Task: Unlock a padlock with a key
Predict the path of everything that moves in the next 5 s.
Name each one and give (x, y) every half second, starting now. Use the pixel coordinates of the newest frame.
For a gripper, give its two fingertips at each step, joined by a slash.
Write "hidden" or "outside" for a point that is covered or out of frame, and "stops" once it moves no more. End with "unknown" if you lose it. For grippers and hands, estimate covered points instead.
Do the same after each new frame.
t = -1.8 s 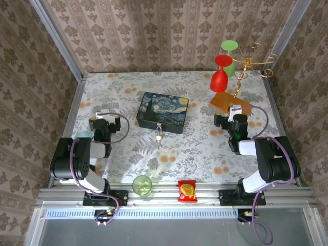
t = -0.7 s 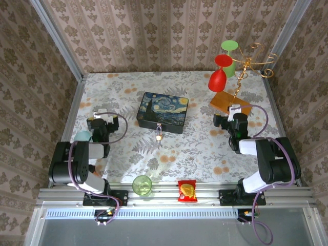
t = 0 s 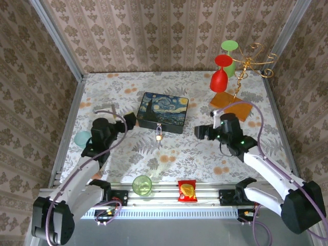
small silver key: (191, 159) hidden hidden hidden hidden hidden hidden (186, 144) (186, 143) (186, 143) (188, 139)
robot's left gripper: (116, 114)/(132, 111) (147, 130)/(160, 129) (158, 135)/(171, 134) (161, 136)/(173, 135) (167, 142)/(178, 141) (176, 141)/(182, 139) (178, 144)/(184, 139) (186, 142)/(187, 134) (188, 140)/(189, 136) (188, 139)/(188, 139) (187, 136)/(187, 136)
robot's right gripper: (196, 128)/(211, 125) (190, 157)/(197, 154) (187, 161)/(194, 158) (190, 158)/(190, 158) (189, 152)/(189, 152) (185, 145)/(186, 145) (186, 145)/(186, 145) (187, 142)/(187, 142) (186, 143)/(186, 143) (186, 144)/(186, 144) (189, 138)/(196, 136)

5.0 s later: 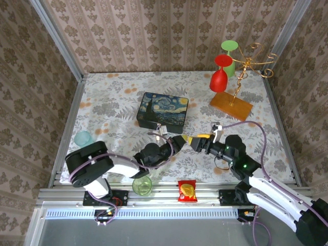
small silver key: (188, 139) (188, 137) (189, 137) (190, 137) (191, 137) (189, 137) (186, 137) (184, 138) (183, 138) (181, 139) (180, 140)
robot's left gripper: (187, 136)/(187, 136) (188, 130)/(188, 130) (190, 131)/(190, 131) (190, 130)/(190, 130) (192, 131)/(192, 131) (189, 130)/(191, 130) (185, 128)/(187, 128) (181, 139)/(185, 134) (186, 139)/(185, 131) (182, 136)/(181, 132) (180, 135)/(180, 134)
robot's right gripper: (188, 138)/(196, 136) (186, 139)/(188, 137) (187, 140)/(188, 138) (186, 142)/(188, 139) (188, 141)/(190, 138) (187, 139)/(188, 139) (188, 144)/(189, 143) (188, 140)/(188, 139) (180, 141)/(180, 141) stops

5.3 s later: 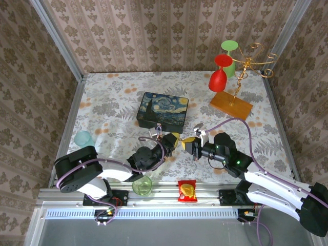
robot's left gripper: (179, 134)/(179, 134) (179, 132)/(179, 132) (182, 129)/(182, 129) (183, 129)/(183, 129) (184, 129)/(184, 129) (157, 126)/(167, 123) (149, 131)/(160, 130) (156, 130)/(163, 131) (159, 131)/(164, 132) (160, 131)/(163, 131) (162, 132)/(163, 132)
robot's right gripper: (182, 142)/(182, 142) (184, 139)/(191, 132) (183, 141)/(183, 136) (181, 140)/(181, 137) (181, 137)/(181, 137) (183, 138)/(183, 138) (186, 139)/(186, 139) (187, 138)/(187, 138) (187, 139)/(187, 139) (187, 141)/(187, 140) (184, 143)/(184, 143)

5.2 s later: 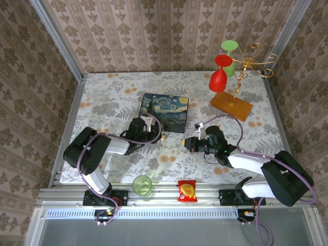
brass padlock: (163, 134) (164, 134) (165, 134) (166, 134) (166, 134) (166, 134) hidden hidden (168, 136) (169, 134) (169, 129)
small silver key: (181, 141) (178, 141) (175, 141) (174, 141) (174, 141) (174, 141) (174, 141) (175, 140) (176, 140) (176, 138) (176, 135)
robot's left gripper: (162, 132)/(163, 132) (163, 133)/(163, 133) (165, 134)/(165, 134) (166, 133)/(167, 133) (167, 133)/(167, 133) (165, 134)/(168, 132) (167, 134)/(172, 132) (168, 134)/(171, 133) (170, 137)/(171, 136) (171, 134)/(172, 134) (171, 129)/(172, 128)
robot's right gripper: (182, 142)/(182, 142) (176, 147)/(176, 147) (176, 143)/(176, 143) (175, 142)/(175, 142) (174, 145)/(175, 145) (175, 143)/(175, 143) (176, 142)/(176, 142) (177, 142)/(177, 142) (178, 142)/(178, 142) (177, 141)/(177, 141) (179, 136)/(179, 137)

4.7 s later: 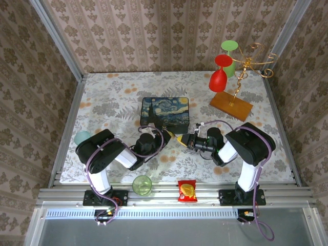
brass padlock: (169, 133) (169, 127) (170, 125) (170, 124) (171, 124) (172, 123) (172, 123) (173, 123) (173, 123) stops
small silver key: (176, 137) (177, 133) (177, 128) (177, 127) (177, 127) (178, 128) (179, 128) (179, 127) stops
robot's left gripper: (172, 134)/(172, 133) (171, 127)/(172, 126) (172, 125)/(172, 124) (172, 125)/(172, 124) (172, 123)/(172, 122) (174, 123)/(174, 122) stops
robot's right gripper: (178, 139)/(178, 139) (179, 135)/(179, 135) (178, 129)/(178, 129) (178, 128)/(178, 128) (179, 129)/(179, 130) (179, 129)/(179, 129) (181, 129)/(181, 129) stops

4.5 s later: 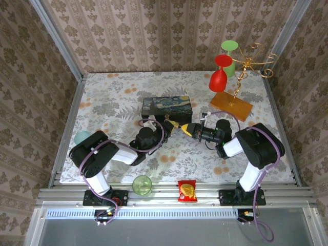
Starry Night tin box: (167, 111) (168, 111) (169, 110) (172, 111) (175, 112) (176, 113) (177, 113) (178, 112) (177, 113) stops
brass padlock: (173, 123) (175, 121) (176, 119) (177, 123) (179, 128) (179, 131) (179, 132) (179, 132) (177, 132) (175, 135) (173, 136)
small silver key: (180, 126) (180, 125) (180, 124) (180, 132) (180, 142) (183, 148) (183, 146) (183, 143) (183, 142) (184, 143) (183, 146)
robot's left gripper: (176, 123)/(176, 122) (176, 123)/(176, 122) (178, 118)/(178, 117) (181, 120)/(181, 119) (182, 129)/(182, 128) (181, 132)/(181, 132) (181, 133)/(182, 132) (181, 132)/(181, 131) (181, 133)/(181, 132) (177, 137)/(178, 135) (170, 138)/(174, 134)
robot's right gripper: (182, 127)/(182, 127) (182, 127)/(182, 127) (181, 125)/(181, 125) (186, 127)/(186, 127) (182, 142)/(182, 142) (185, 152)/(185, 152) (185, 146)/(185, 146) (184, 143)/(184, 143) (184, 144)/(184, 144) (186, 144)/(186, 144) (185, 148)/(185, 148)

